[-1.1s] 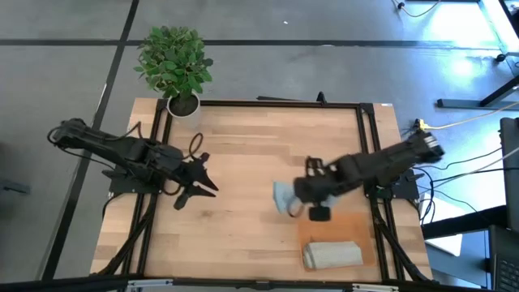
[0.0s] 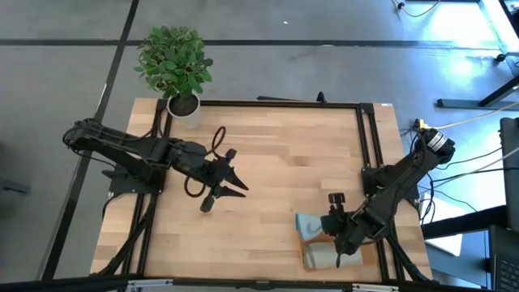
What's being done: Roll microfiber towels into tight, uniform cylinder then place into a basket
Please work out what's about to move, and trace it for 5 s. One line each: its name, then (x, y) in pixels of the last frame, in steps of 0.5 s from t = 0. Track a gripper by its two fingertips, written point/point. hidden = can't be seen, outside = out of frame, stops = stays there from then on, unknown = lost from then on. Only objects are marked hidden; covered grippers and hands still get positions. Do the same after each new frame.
light blue microfiber towel: (325, 225) (328, 237) (329, 244) (329, 246) (331, 246) (330, 246) (329, 247) (329, 245) (329, 239) stops
robot's left gripper: (248, 191)/(245, 196) (247, 190)/(245, 196) (248, 189)/(246, 194) (248, 189)/(245, 195) (248, 189)/(245, 195) (246, 190)/(244, 195) (245, 190)/(243, 195) (245, 190)/(243, 195) (245, 190)/(244, 195) (247, 185)/(246, 189) (213, 153)/(213, 153)
robot's right gripper: (326, 223)/(325, 220) (329, 233)/(329, 231) (329, 239)/(328, 237) (329, 244)/(328, 239) (339, 253)/(334, 243) (333, 249)/(329, 238) (330, 251)/(326, 240) (325, 244)/(322, 233) (324, 232)/(321, 221) (319, 190)/(319, 181) (331, 162)/(331, 162)

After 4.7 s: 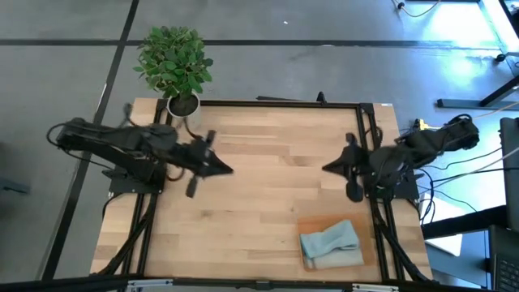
robot's left gripper: (236, 175)/(236, 176) (203, 152)/(203, 152) (178, 142)/(178, 142) (187, 149)/(187, 149) (198, 158)/(198, 158) (204, 170)/(204, 170) stops
robot's right gripper: (322, 172)/(322, 171) (331, 163)/(331, 163) (329, 165)/(329, 165) (323, 168)/(323, 168) (320, 169)/(320, 169) (319, 167)/(319, 167) stops

